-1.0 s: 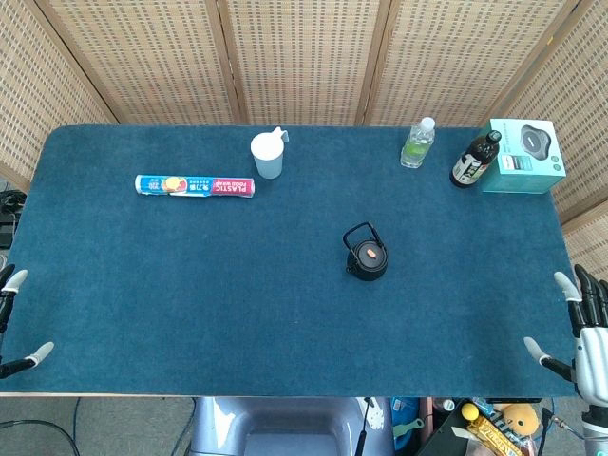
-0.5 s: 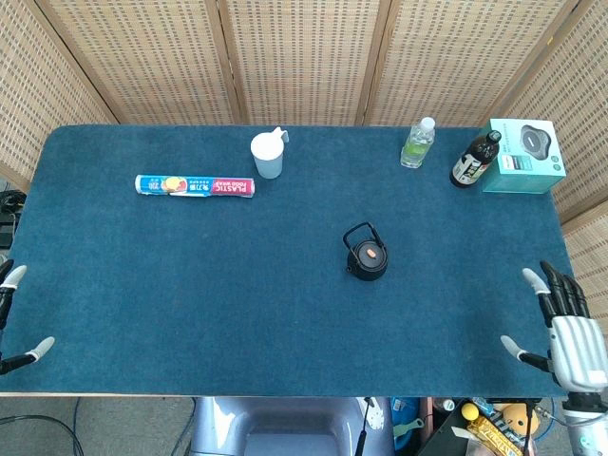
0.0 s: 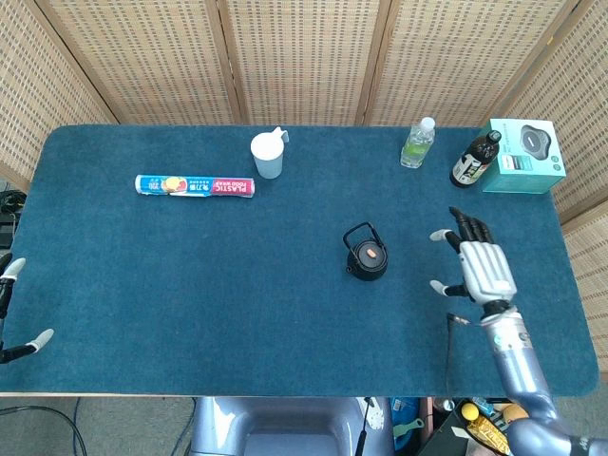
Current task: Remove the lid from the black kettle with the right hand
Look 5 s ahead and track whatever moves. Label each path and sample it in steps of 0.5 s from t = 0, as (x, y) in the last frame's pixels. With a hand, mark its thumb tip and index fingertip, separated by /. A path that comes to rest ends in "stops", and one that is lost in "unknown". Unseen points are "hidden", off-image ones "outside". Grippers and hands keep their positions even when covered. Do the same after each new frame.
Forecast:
black kettle lid with brown knob: (371, 255) (371, 255) (371, 255) (371, 255) (371, 255) (371, 255) (371, 254) (372, 247) (371, 267) (381, 307) (379, 312)
right robot hand: (432, 283)/(431, 237) (363, 262)/(363, 230) (368, 262)/(371, 237) (369, 258)/(374, 240) (366, 259)/(370, 246) (368, 257)/(371, 247) (370, 256)/(371, 249) (372, 248)/(372, 240) (373, 271)/(369, 262) (385, 312)/(378, 297) (391, 324)/(375, 284)

